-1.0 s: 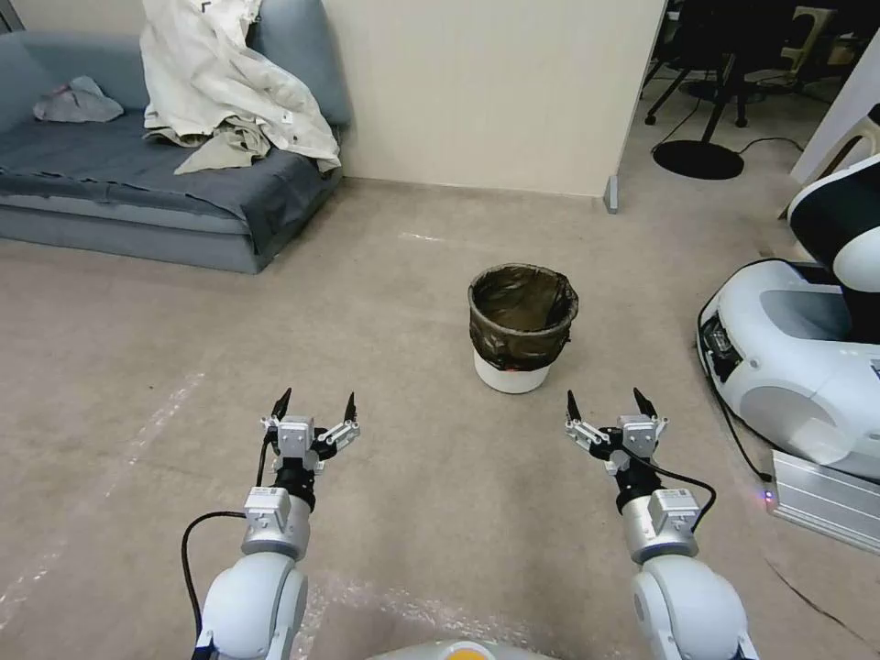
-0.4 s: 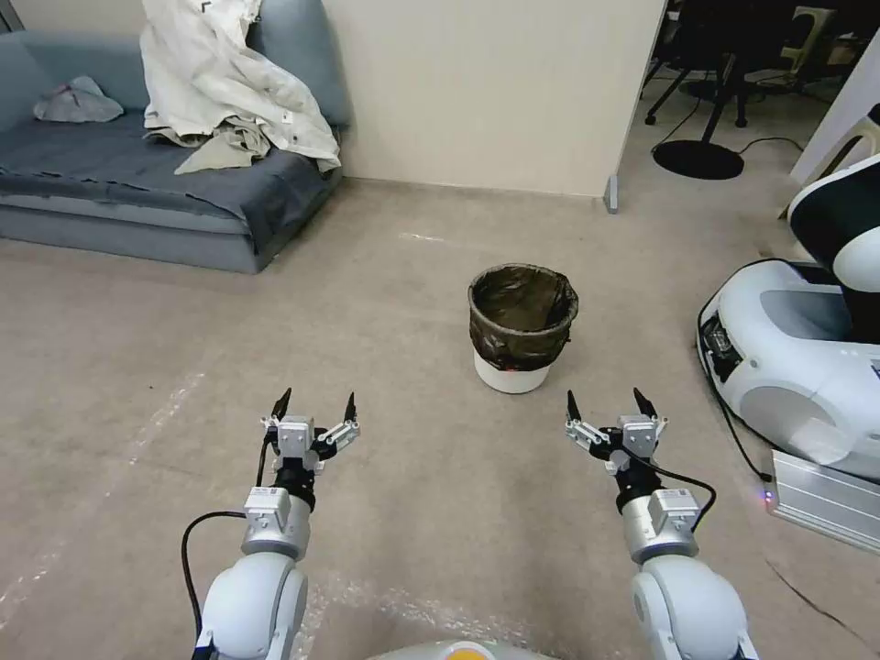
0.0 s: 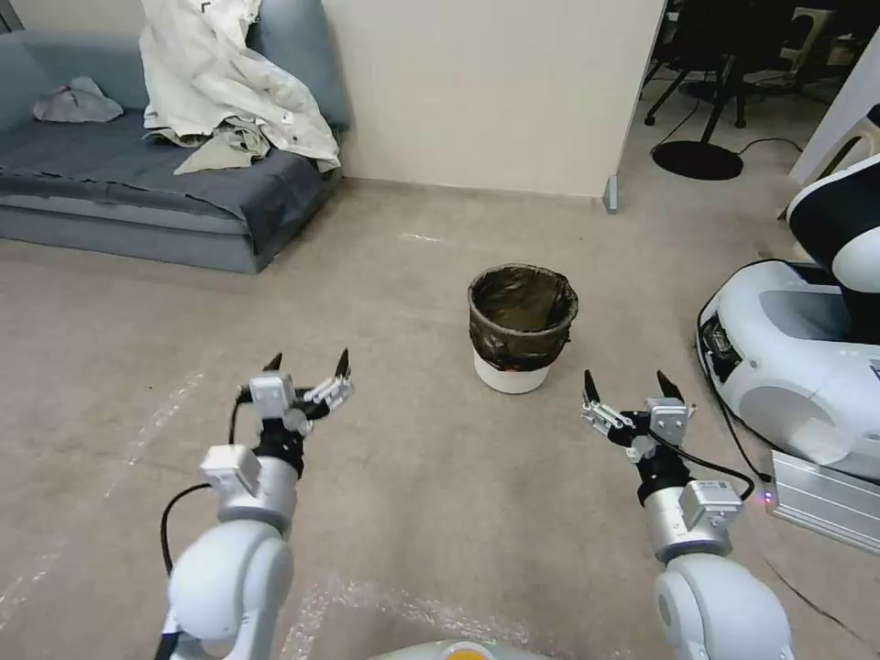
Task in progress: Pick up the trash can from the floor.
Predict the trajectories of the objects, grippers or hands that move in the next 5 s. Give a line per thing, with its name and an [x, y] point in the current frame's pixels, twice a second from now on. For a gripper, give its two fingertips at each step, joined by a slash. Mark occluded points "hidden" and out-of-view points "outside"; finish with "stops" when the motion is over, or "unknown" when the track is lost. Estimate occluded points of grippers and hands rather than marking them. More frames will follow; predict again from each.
white trash can with black liner: [520, 327] [520, 327] [513, 327] [457, 324] [431, 324] [422, 330] [422, 365] [423, 392] [422, 403] [423, 418] [424, 421]
robot's left gripper: [282, 353]/[348, 346] [274, 356]/[341, 350] [279, 356]/[345, 351] [282, 357]/[348, 352] [279, 358]/[345, 352] [278, 357]/[344, 352] [281, 357]/[346, 352] [283, 356]/[348, 351] [284, 357]/[349, 352] [300, 355]/[361, 351] [328, 369]/[385, 364]
robot's right gripper: [660, 368]/[589, 367] [685, 357]/[608, 353] [685, 358]/[608, 353] [684, 356]/[608, 352] [685, 353]/[609, 348] [682, 355]/[607, 350] [683, 356]/[607, 350] [681, 353]/[605, 349] [682, 356]/[606, 352] [673, 368]/[599, 364] [653, 378]/[582, 374]

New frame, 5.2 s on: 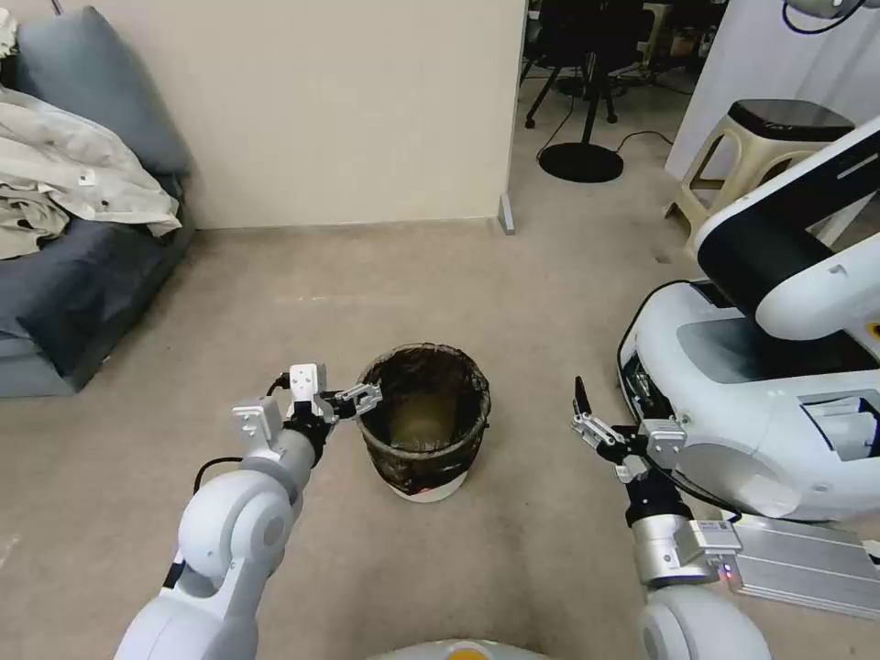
white trash can with black liner: [424, 421] [424, 421] [424, 421] [424, 421] [423, 421] [422, 421] [422, 423] [424, 424] [420, 422] [415, 411] [410, 395]
robot's left gripper: [327, 374]/[383, 369] [324, 374]/[378, 369] [334, 381]/[385, 377] [341, 387]/[390, 384] [349, 390]/[398, 388] [348, 399]/[394, 397] [357, 399]/[389, 398] [369, 402]/[376, 401] [364, 406]/[368, 406] [353, 397]/[354, 397] [347, 374]/[348, 374]

